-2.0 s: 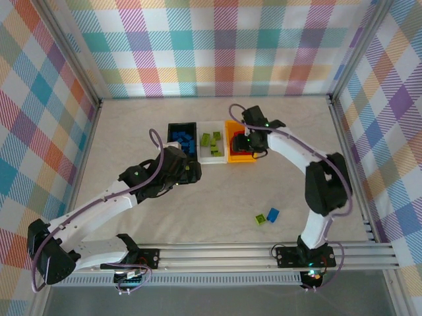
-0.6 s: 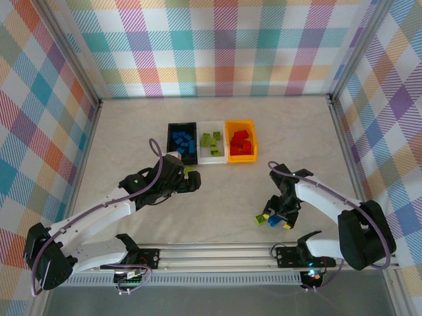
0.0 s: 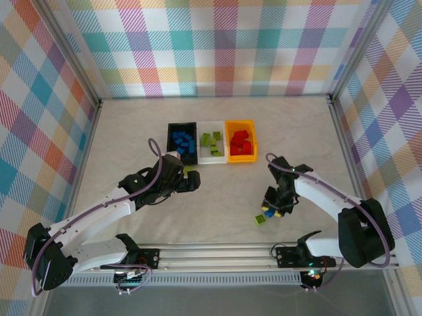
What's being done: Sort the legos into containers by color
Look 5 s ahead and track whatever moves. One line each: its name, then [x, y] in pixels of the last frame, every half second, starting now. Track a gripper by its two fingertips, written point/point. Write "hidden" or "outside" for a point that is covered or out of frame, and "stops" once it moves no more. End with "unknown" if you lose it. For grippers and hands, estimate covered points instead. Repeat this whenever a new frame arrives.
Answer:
blue lego brick: [271, 211] [216, 161] [180, 144] [176, 144] [177, 146] [177, 146] [177, 146] [177, 146] [177, 146] [177, 146] hidden
green lego brick: [260, 219] [260, 219] [260, 219] [260, 219] [260, 219] hidden hidden hidden hidden hidden [217, 140]
robot's left gripper: [171, 180]/[195, 177] [161, 181]/[185, 178] [154, 184]/[179, 181] [160, 181]/[184, 179] [194, 184]/[216, 187] [248, 208]/[262, 221] [252, 212]/[262, 226] [257, 214]/[262, 222] [238, 192]/[243, 197] [216, 133]/[224, 133] [204, 136]/[221, 136]
robot's right gripper: [266, 209]/[273, 213] [213, 158]/[220, 159] [177, 132]/[186, 132] [183, 130]/[193, 130] [225, 145]/[238, 147] [265, 157]/[277, 164] [269, 155]/[280, 162] [270, 154]/[281, 162] [269, 152]/[279, 160] stops

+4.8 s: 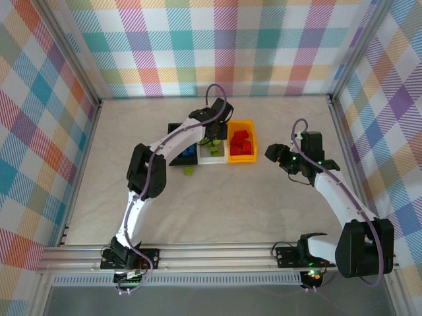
green lego brick: [189, 171] [189, 171] hidden hidden hidden hidden [214, 145] stops
robot's left gripper: [208, 132]/[221, 133] [196, 152]/[214, 153] [183, 178]/[200, 179] [180, 173]/[193, 173] [184, 171]/[191, 171] [202, 162]/[209, 162] [212, 138]/[219, 138] [200, 137]/[223, 136] [134, 127]/[159, 119] [126, 156]/[149, 153] [130, 163]/[152, 160]
robot's right gripper: [267, 153]/[276, 160] [266, 152]/[275, 159] [265, 152]/[274, 159] [265, 152]/[274, 159] [265, 152]/[274, 159] [265, 152]/[274, 159] [264, 152]/[274, 160] [262, 150]/[276, 161] [264, 146]/[280, 157] [271, 140]/[291, 145] [276, 144]/[298, 146]

